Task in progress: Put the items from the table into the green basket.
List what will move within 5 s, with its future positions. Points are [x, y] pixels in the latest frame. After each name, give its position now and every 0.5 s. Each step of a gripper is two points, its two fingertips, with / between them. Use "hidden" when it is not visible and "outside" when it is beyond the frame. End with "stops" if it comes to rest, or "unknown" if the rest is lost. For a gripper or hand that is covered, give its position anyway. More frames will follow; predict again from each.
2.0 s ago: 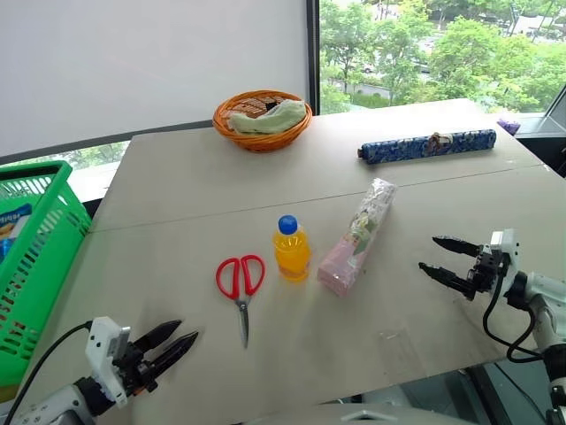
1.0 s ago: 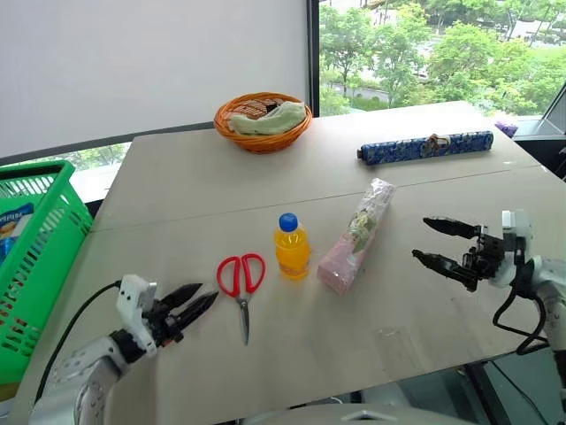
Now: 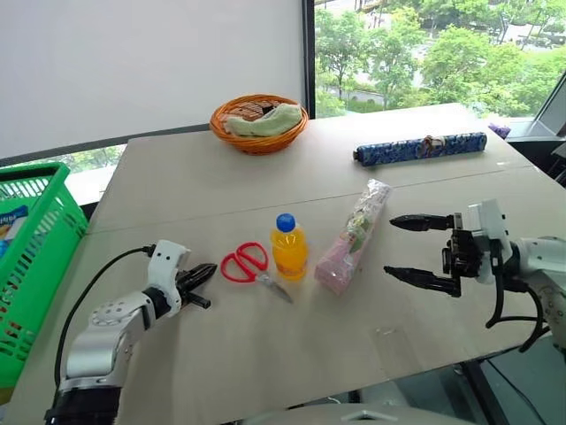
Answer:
red-handled scissors: [252, 268] [252, 269] [249, 268] [244, 270] [238, 266] [236, 205] [231, 137] [228, 156] [233, 169] [247, 166] [246, 166]
orange juice bottle: [288, 249] [290, 248] [287, 249] [286, 249] [285, 248] [287, 247] [282, 248] [270, 250] [266, 251] [277, 248] [275, 249]
flower in pink wrapping: [352, 239] [352, 238] [349, 238] [348, 238] [348, 238] [348, 237] [344, 236] [332, 236] [328, 234] [339, 235] [338, 235]
left gripper: [214, 264]/[218, 266] [206, 250]/[214, 254] [212, 257]/[226, 265] [221, 259]/[231, 266] [217, 254]/[222, 258] [209, 198]/[214, 202] [200, 139]/[207, 146] [201, 178]/[209, 189] [217, 231]/[222, 246] [258, 243]/[264, 261] [271, 238]/[281, 270]
right gripper: [389, 221]/[384, 268] [388, 211]/[380, 257] [389, 208]/[379, 253] [390, 207]/[379, 252] [389, 206]/[378, 251] [400, 182]/[381, 220] [412, 159]/[386, 187] [406, 184]/[385, 216] [396, 215]/[384, 251] [386, 215]/[377, 255] [384, 214]/[375, 255]

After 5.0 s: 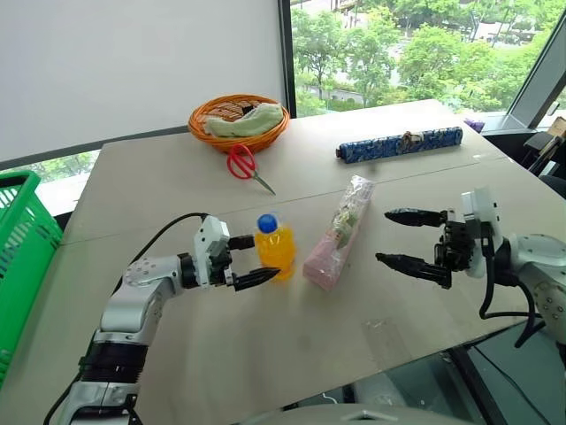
red-handled scissors: [246, 166] [245, 166] [244, 165] [245, 163] [279, 154] [276, 157] [269, 159] [251, 163] [233, 169] [228, 169] [231, 165]
orange juice bottle: [275, 249] [276, 248] [244, 201] [9, 120] hidden hidden hidden hidden hidden hidden hidden
flower in pink wrapping: [338, 235] [337, 235] [336, 234] [339, 236] [364, 241] [362, 240] [356, 238] [343, 235] [329, 235] [278, 195] [84, 75]
left gripper: [271, 238]/[281, 270] [288, 237]/[302, 259] [249, 195]/[270, 204] [0, 104]/[19, 103] outside outside [81, 120]/[126, 120] [239, 182]/[267, 192] [331, 220]/[348, 236] [273, 186]/[285, 191] [74, 81]/[92, 81]
right gripper: [384, 214]/[375, 255] [386, 211]/[375, 251] [376, 193]/[360, 234] [310, 141]/[287, 175] [277, 126]/[249, 162] [282, 137]/[259, 175] [325, 151]/[301, 185] [385, 189]/[359, 216] [424, 211]/[395, 234] [408, 202]/[380, 227] [331, 144]/[308, 177]

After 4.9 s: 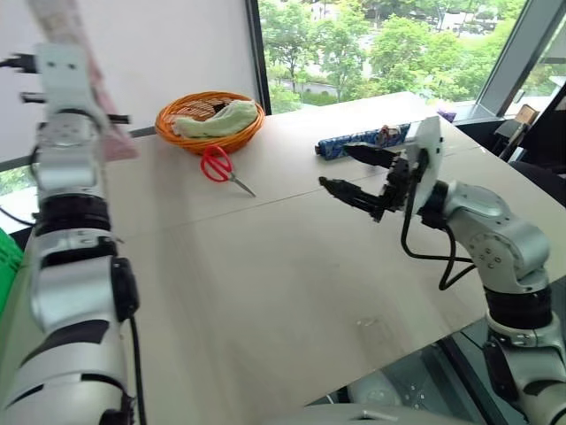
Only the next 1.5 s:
red-handled scissors: [222, 167] [262, 159] [268, 158] [259, 158]
flower in pink wrapping: [84, 75] hidden [5, 212] hidden
left gripper: [74, 81]/[92, 81] outside outside [161, 168]/[189, 183]
right gripper: [342, 147]/[318, 179] [295, 136]/[274, 174] [296, 151]/[276, 187] [317, 166]/[297, 198]

